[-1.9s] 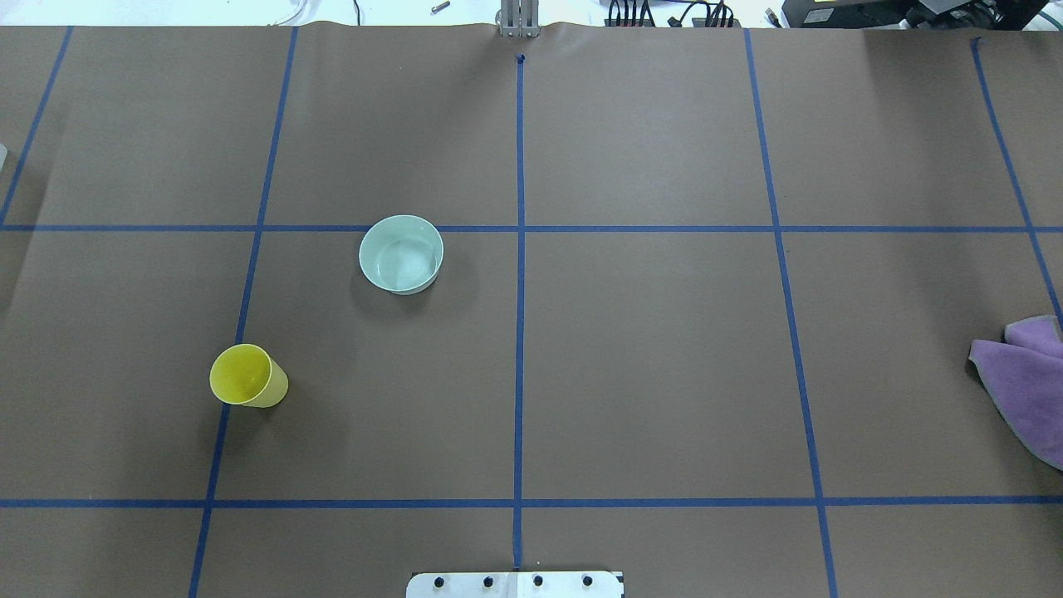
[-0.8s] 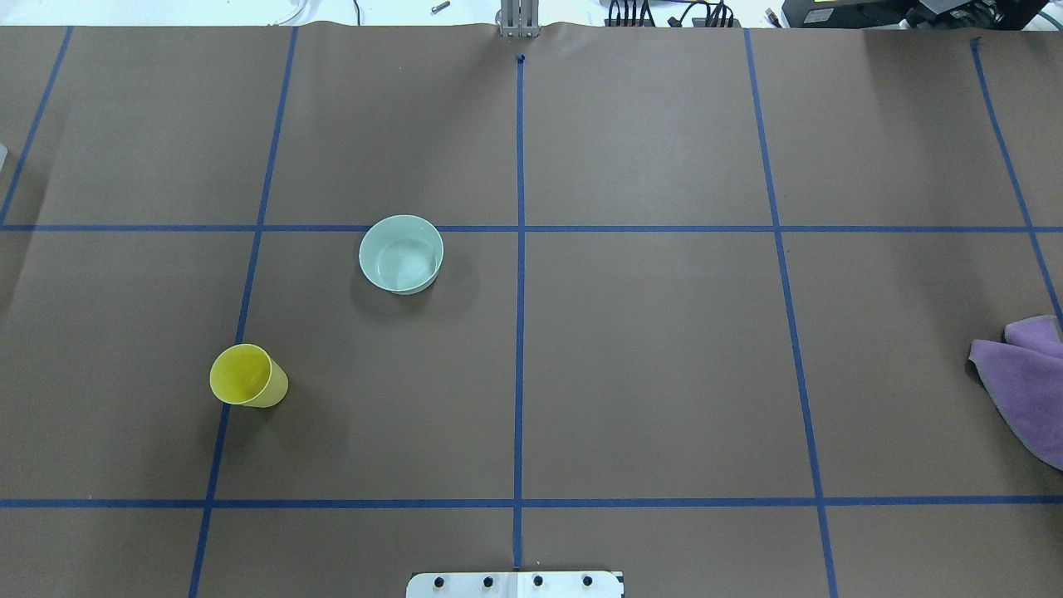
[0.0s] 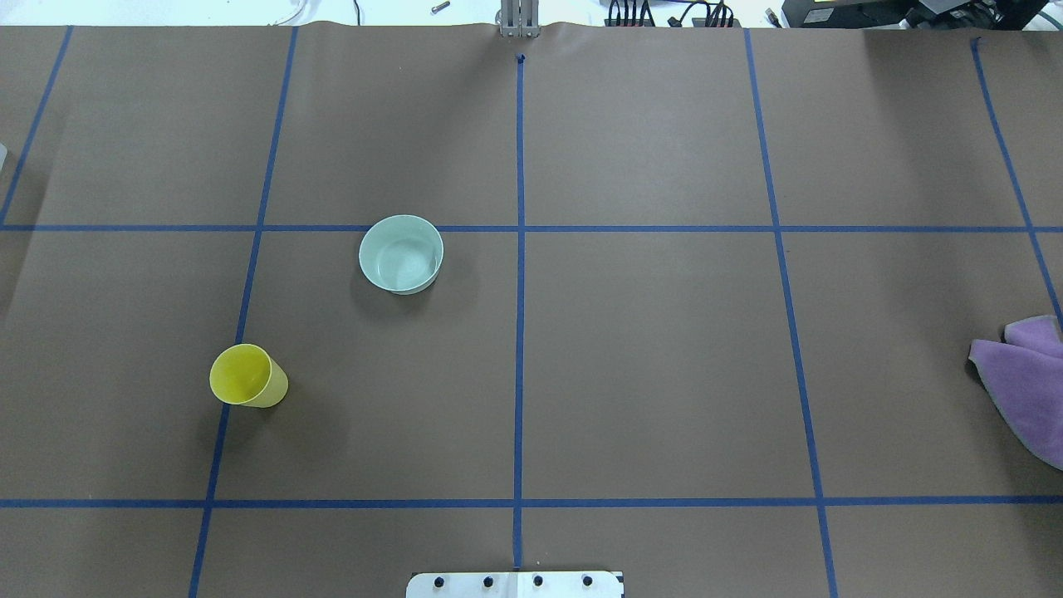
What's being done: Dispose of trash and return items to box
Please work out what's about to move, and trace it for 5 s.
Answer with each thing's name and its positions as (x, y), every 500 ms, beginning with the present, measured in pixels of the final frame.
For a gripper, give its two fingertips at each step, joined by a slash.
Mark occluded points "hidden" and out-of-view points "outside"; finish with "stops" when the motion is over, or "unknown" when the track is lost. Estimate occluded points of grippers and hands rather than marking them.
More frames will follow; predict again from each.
yellow cup: (249, 375) (249, 375) (249, 375) (249, 377) (248, 379) (247, 380) (247, 380) (247, 380) (254, 370) (183, 307) hidden
robot's left gripper: outside (39, 278)/(114, 280) (149, 336)/(220, 338) (178, 343)/(245, 344) (184, 354)/(249, 355) (182, 365)/(247, 365) (179, 369)/(241, 370) (199, 377)/(249, 375) (227, 376)/(232, 376) (111, 289)/(113, 289) outside
robot's right gripper: outside outside outside outside outside outside outside outside outside outside (981, 270)/(1049, 276)

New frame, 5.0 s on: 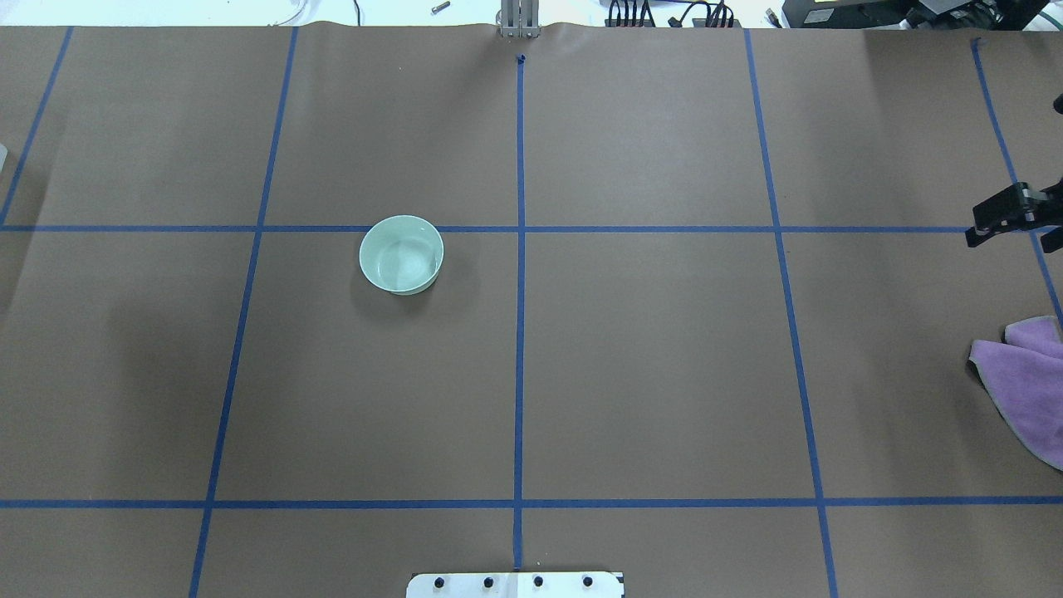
purple cloth: (1028, 385) (1028, 385) (1028, 385) (1028, 385) (1028, 385) (1028, 385) (1036, 361) (1046, 329) hidden hidden hidden
robot's left gripper: outside outside outside outside outside outside outside outside/(52, 100) (165, 172)/(223, 162) (271, 227)/(328, 216) (324, 272)/(381, 261)
robot's right gripper: (981, 270)/(1049, 276) (914, 260)/(981, 269) (930, 296)/(998, 300) (1013, 352)/outside (1040, 384)/outside (1041, 389)/outside (1057, 370)/(1059, 371) outside outside outside outside

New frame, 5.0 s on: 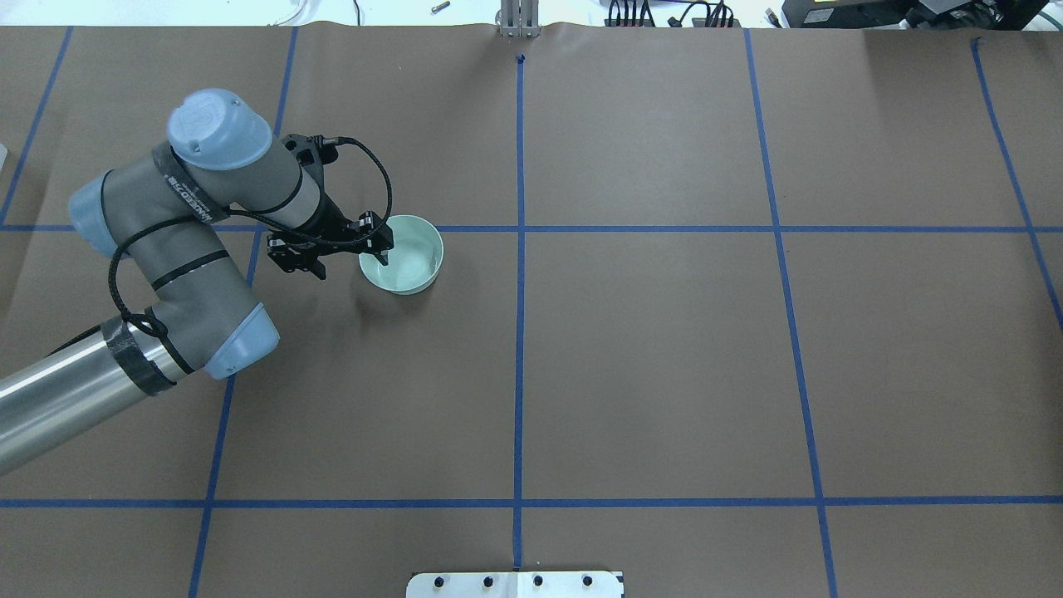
pale green bowl: (400, 254) (402, 255) (406, 257) (294, 163) (60, 127) hidden hidden hidden hidden hidden hidden
robot's left gripper: (324, 272)/(381, 261) (343, 283)/(387, 275) (370, 265)/(371, 265) (285, 188)/(286, 188) (34, 123)/(35, 123) outside outside outside outside outside outside

